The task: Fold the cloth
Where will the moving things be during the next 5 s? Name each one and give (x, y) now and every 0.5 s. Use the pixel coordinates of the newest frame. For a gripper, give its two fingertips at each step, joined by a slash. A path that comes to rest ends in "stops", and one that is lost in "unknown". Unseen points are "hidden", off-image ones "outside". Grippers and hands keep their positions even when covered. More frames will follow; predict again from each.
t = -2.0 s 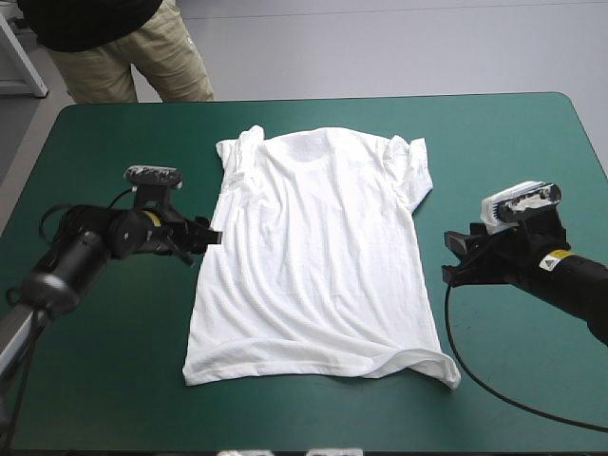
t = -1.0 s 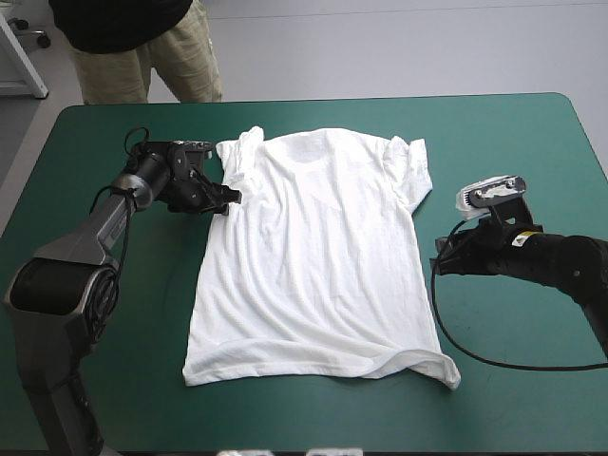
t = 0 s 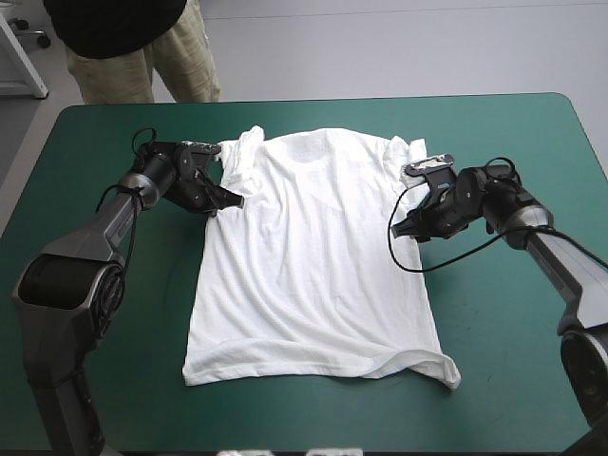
white T-shirt: (316, 260) (316, 260) (317, 261) (316, 258) (314, 237) (320, 257) (311, 286) (311, 207) (310, 128) (313, 153) (316, 203)
left gripper: (218, 211)/(215, 215) (218, 211)/(215, 215) (216, 205)/(213, 209) (190, 171)/(188, 175) (130, 140)/(128, 148) (66, 166)/(66, 177) (75, 183)/(75, 193) (116, 133)/(116, 141) (158, 83)/(157, 89) (172, 141)/(170, 146) (179, 225)/(177, 230)
right gripper: (411, 216)/(418, 240) (397, 217)/(402, 237) (404, 217)/(406, 221) (427, 174)/(427, 179) (484, 169)/(484, 177) (555, 200)/(554, 211) (537, 191)/(536, 201) (492, 140)/(492, 148) (448, 90)/(449, 96) (441, 152)/(442, 157) (442, 241)/(443, 246)

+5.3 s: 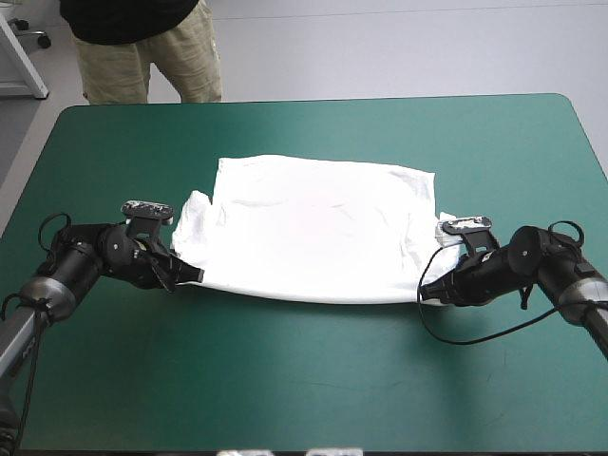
white T-shirt: (318, 234) (316, 243) (315, 245) (314, 245) (314, 246) (316, 246) stops
left gripper: (183, 276)/(181, 280) (184, 299)/(181, 303) (184, 279)/(180, 287) (183, 250)/(179, 263) (187, 229)/(182, 245) (211, 237)/(207, 249) (235, 246)/(231, 253) (259, 252)/(256, 259) (269, 224)/(261, 248) (247, 190)/(236, 222) (228, 196)/(216, 229)
right gripper: (443, 295)/(444, 300) (446, 299)/(449, 310) (450, 277)/(452, 293) (454, 248)/(454, 271) (457, 225)/(456, 254) (456, 225)/(455, 254) (455, 225)/(454, 254) (454, 225)/(453, 254) (459, 219)/(460, 250) (458, 212)/(461, 240) (449, 224)/(451, 233)

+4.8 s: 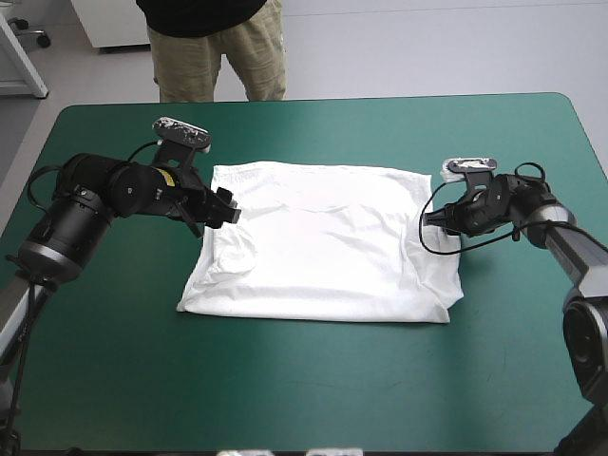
white T-shirt: (319, 246) (320, 246) (319, 246) (316, 246) (316, 246) (316, 246) (316, 246) (316, 246) (316, 246) (318, 252) (319, 261)
left gripper: (232, 193)/(219, 226) (227, 191)/(215, 225) (226, 184)/(214, 219) (218, 191)/(206, 227) (208, 217)/(196, 251) (205, 263)/(195, 293) (200, 285)/(192, 308) (195, 293)/(189, 307) (190, 299)/(187, 305) (184, 296)/(182, 300) (177, 289)/(175, 293)
right gripper: (447, 213)/(449, 235) (456, 225)/(457, 230) (433, 232)/(436, 237) (385, 235)/(392, 249) (390, 226)/(401, 256) (411, 248)/(421, 281) (421, 258)/(432, 293) (425, 281)/(434, 308) (429, 314)/(434, 327) (441, 321)/(444, 327) (458, 313)/(460, 318)

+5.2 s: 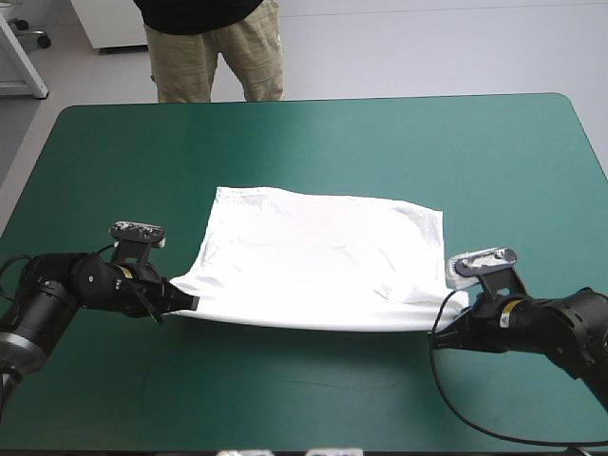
white T-shirt: (320, 264) (323, 238) (328, 226) (328, 226) (328, 226) (328, 226) (328, 226) (328, 226) (328, 226) (317, 221) (289, 218)
left gripper: (175, 286)/(172, 290) (193, 225)/(191, 230) (225, 184)/(222, 191) (246, 166)/(238, 187) (294, 184)/(278, 196) (314, 205)/(303, 214) (334, 225)/(329, 231) (343, 235)/(340, 238) (343, 234)/(341, 237) (316, 208)/(313, 212) (212, 168)/(210, 173)
right gripper: (465, 310)/(465, 314) (457, 244)/(458, 249) (446, 196)/(449, 205) (466, 172)/(470, 200) (502, 161)/(506, 194) (477, 180)/(475, 207) (452, 199)/(444, 221) (435, 212)/(427, 229) (430, 225)/(426, 235) (398, 210)/(396, 216) (318, 198)/(319, 203)

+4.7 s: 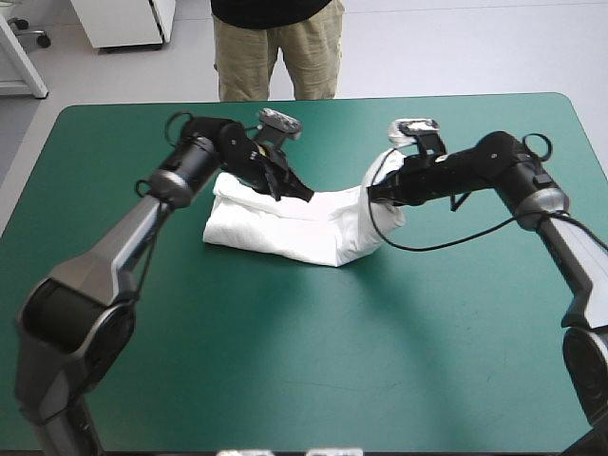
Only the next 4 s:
white T-shirt: (309, 218) (275, 218) (258, 221) (254, 221) (264, 221) (284, 221) (304, 221) (426, 238) (527, 252)
left gripper: (295, 190)/(293, 194) (148, 150)/(146, 158) (117, 150)/(115, 159) (111, 149)/(109, 158) (112, 149)/(110, 157) (116, 149)/(114, 157) (120, 148)/(118, 156) stops
right gripper: (374, 194)/(373, 199) (275, 201)/(276, 206) (217, 229)/(223, 235) (243, 201)/(255, 207) (277, 198)/(289, 204) (316, 209)/(324, 214) (355, 220)/(358, 225) (474, 256)/(477, 260) (573, 285)/(576, 290)

